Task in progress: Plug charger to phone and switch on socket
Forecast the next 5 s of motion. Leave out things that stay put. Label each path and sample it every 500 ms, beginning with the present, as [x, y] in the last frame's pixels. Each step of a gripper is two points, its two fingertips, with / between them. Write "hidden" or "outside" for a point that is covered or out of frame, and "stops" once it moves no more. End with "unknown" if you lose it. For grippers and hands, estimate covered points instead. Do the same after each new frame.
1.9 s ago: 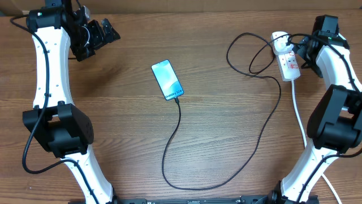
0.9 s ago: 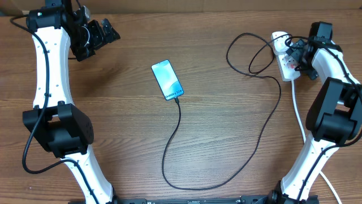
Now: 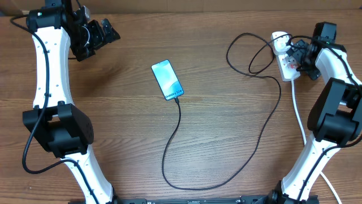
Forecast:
robot's right gripper: [291, 55]/[309, 72] [288, 57]/[306, 73] [306, 38]/[327, 59] [304, 56]/[329, 82] [260, 92]/[291, 108] [252, 94]/[282, 109] [250, 90]/[281, 103] [243, 83]/[274, 85] [251, 101]/[281, 99] [257, 111]/[285, 110] [255, 113]/[284, 110]

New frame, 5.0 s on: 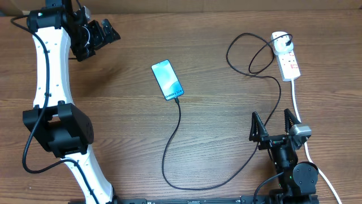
robot's left gripper: [96, 52]/[118, 38] [96, 52]/[118, 38] [96, 52]/[118, 38] [96, 52]/[118, 38] [96, 52]/[118, 38] [94, 61]/[118, 48] [92, 77]/[121, 71] [92, 93]/[122, 90] [88, 108]/[120, 107] [88, 124]/[120, 122] [91, 119]/[122, 118]

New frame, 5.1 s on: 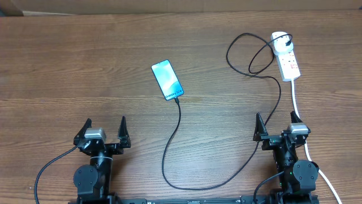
robot's left gripper: [91, 120]/[121, 118] [88, 121]/[119, 119] [98, 119]/[129, 121] [90, 121]/[121, 119] stops

